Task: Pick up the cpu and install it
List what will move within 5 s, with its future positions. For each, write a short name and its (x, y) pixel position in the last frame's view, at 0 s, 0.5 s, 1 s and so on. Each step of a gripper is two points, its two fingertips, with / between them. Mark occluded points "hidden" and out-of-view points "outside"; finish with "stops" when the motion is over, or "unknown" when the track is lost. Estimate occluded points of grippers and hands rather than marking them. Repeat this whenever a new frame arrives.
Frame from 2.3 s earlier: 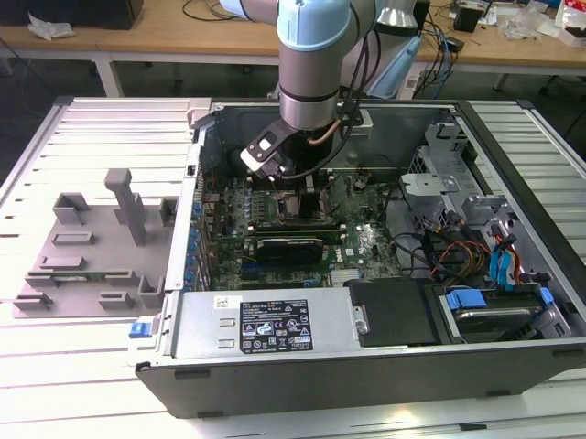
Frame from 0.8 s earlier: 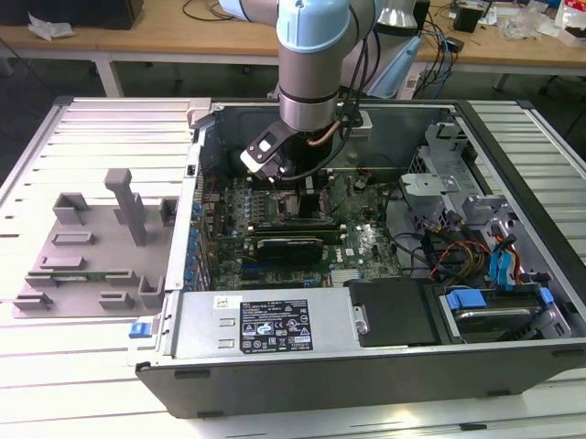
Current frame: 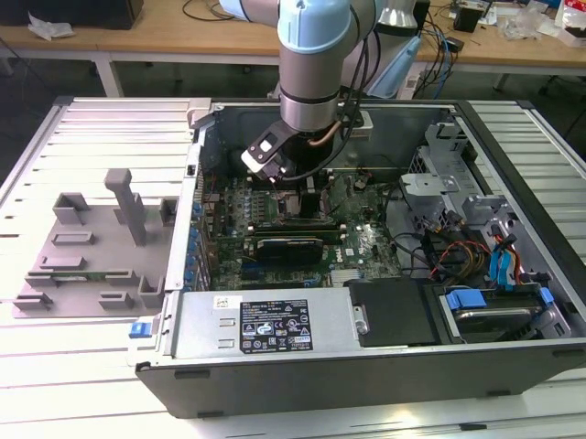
gripper: (305, 217)/(302, 198) (305, 218)/(302, 194) (306, 212)/(302, 188) (306, 210)/(303, 191) (304, 202)/(304, 200) (303, 201)/(303, 201) (303, 201)/(303, 201) (303, 199)/(303, 198) (303, 203)/(303, 202) stops

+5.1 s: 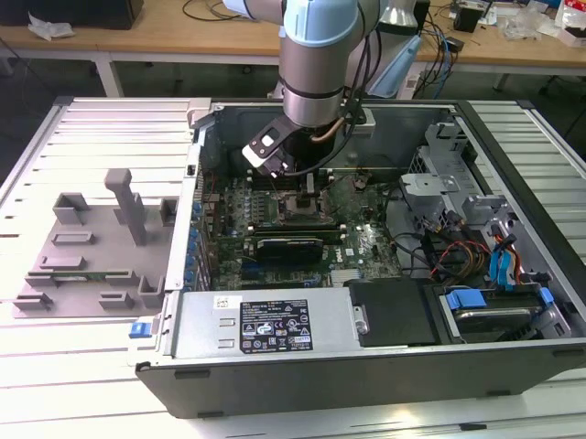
gripper: (302, 206)/(302, 206) (303, 202)/(303, 202) (304, 194)/(303, 194) (304, 192)/(304, 192) (304, 191)/(304, 191) (304, 191)/(304, 191) (304, 191)/(304, 191) (304, 187)/(304, 187) (305, 179)/(305, 179) (307, 176)/(307, 176) (313, 176)/(312, 176)

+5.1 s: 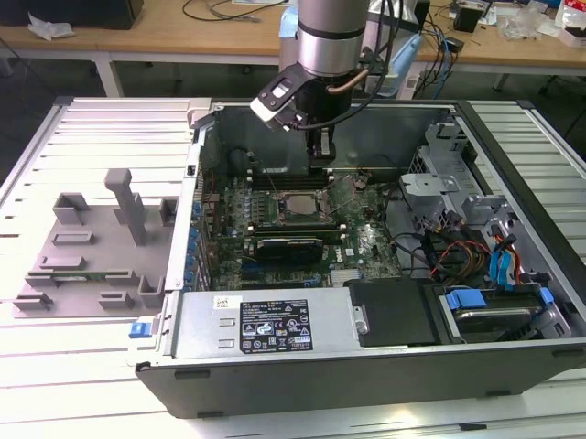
gripper: (314, 176)/(314, 176) (321, 176)/(321, 176) (334, 176)/(334, 175) (351, 175)/(351, 175) (365, 175)/(365, 175) (370, 175)/(370, 175) (368, 182)/(368, 182) (364, 187)/(364, 187) (364, 188)/(364, 187) (360, 188)/(359, 188) (353, 188)/(353, 188)

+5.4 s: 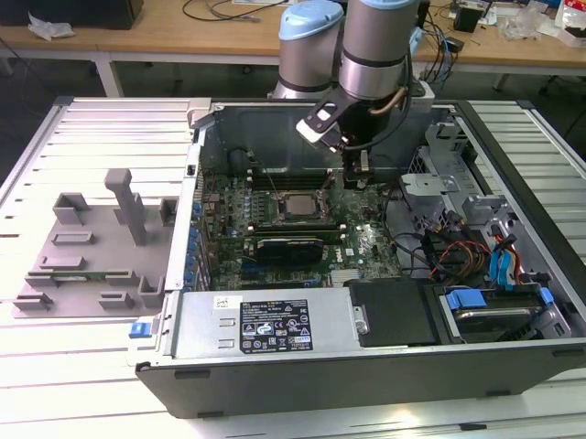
metal CPU socket retention frame: (327, 191) (323, 191) (317, 193) (306, 201) (301, 204) stops
gripper: (348, 188)/(348, 187) (340, 188)/(340, 187) (331, 187)/(331, 187) (324, 187)/(324, 187) (320, 188)/(320, 187) (312, 189)/(312, 189) (309, 192)/(308, 192) stops

